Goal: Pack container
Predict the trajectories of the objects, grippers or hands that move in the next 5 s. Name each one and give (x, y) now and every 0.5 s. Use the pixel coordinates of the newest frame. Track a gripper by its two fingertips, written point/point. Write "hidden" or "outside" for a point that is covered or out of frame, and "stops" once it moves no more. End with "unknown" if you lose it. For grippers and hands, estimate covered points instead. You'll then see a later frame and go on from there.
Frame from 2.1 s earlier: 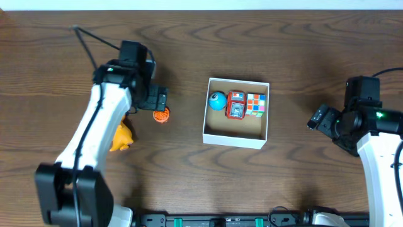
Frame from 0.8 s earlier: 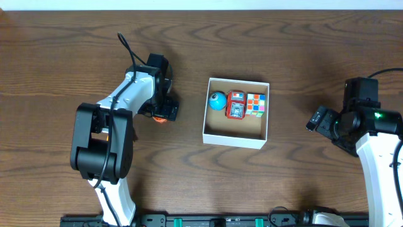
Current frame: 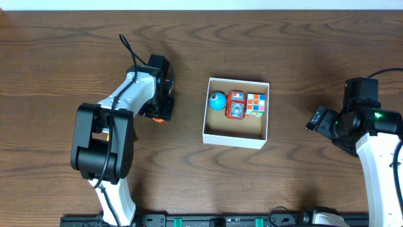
small round orange toy: (159, 115) hidden hidden hidden hidden hidden (246, 127) (243, 128) (247, 127) stops
yellow toy dinosaur: (117, 129) (117, 129) (117, 129) (117, 129) (117, 129) (117, 129) (117, 129) (117, 129) (116, 129) (116, 130) (132, 119)
left gripper: (152, 112)/(167, 117) (150, 91)/(166, 96) (222, 112)/(235, 122) (230, 116)/(243, 126) (239, 120)/(251, 131) (202, 111)/(229, 124) (111, 90)/(167, 104) (71, 115)/(117, 106) (94, 125)/(124, 118) (107, 124)/(122, 121) (122, 115)/(137, 114)

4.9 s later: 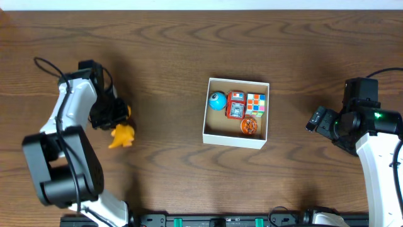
yellow toy dinosaur: (121, 126) (174, 91) (225, 117) (234, 126) (233, 128) stops
left gripper: (112, 120)/(127, 118) (161, 91)/(177, 98) (216, 112)/(226, 123) (228, 120)/(237, 133) (226, 120)/(235, 134) (221, 116)/(232, 132) (210, 115)/(222, 134) (213, 119)/(223, 136) (208, 119)/(222, 137) (184, 112)/(209, 129) (98, 86)/(157, 93)
right gripper: (309, 122)/(345, 146) (309, 122)/(345, 146) (309, 122)/(345, 146) (309, 122)/(345, 146) (309, 122)/(345, 146) (309, 122)/(345, 146) (309, 122)/(345, 146) (309, 122)/(345, 146) (309, 123)/(345, 146) (303, 119)/(341, 139) (275, 104)/(313, 111)

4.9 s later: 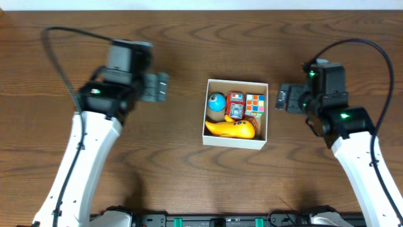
left gripper: (103, 84)/(161, 94) (78, 93)/(139, 90) (78, 93)/(139, 90) (78, 93)/(139, 90) (81, 90)/(142, 87) (87, 82)/(149, 83) (88, 98)/(148, 98) (84, 125)/(142, 122) (79, 136)/(137, 132) stops
right gripper: (279, 101)/(326, 108) (257, 119)/(263, 120) (246, 130)/(251, 128) (246, 128)/(252, 126) (259, 111)/(283, 112) (285, 80)/(335, 87) (291, 99)/(341, 107) (288, 131)/(336, 140) (286, 146)/(334, 154) (288, 144)/(335, 152) (298, 137)/(341, 144)

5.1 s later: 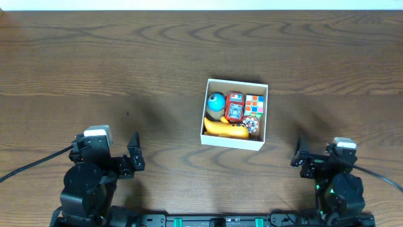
left gripper: (79, 136)/(137, 132) (79, 136)/(137, 132) (79, 136)/(137, 132) (79, 136)/(137, 132) (81, 138)/(136, 135) (96, 140)/(138, 138) (107, 129)/(145, 130) (111, 126)/(147, 127) stops
right gripper: (301, 136)/(343, 142) (294, 130)/(332, 131) (289, 127)/(326, 125) stops

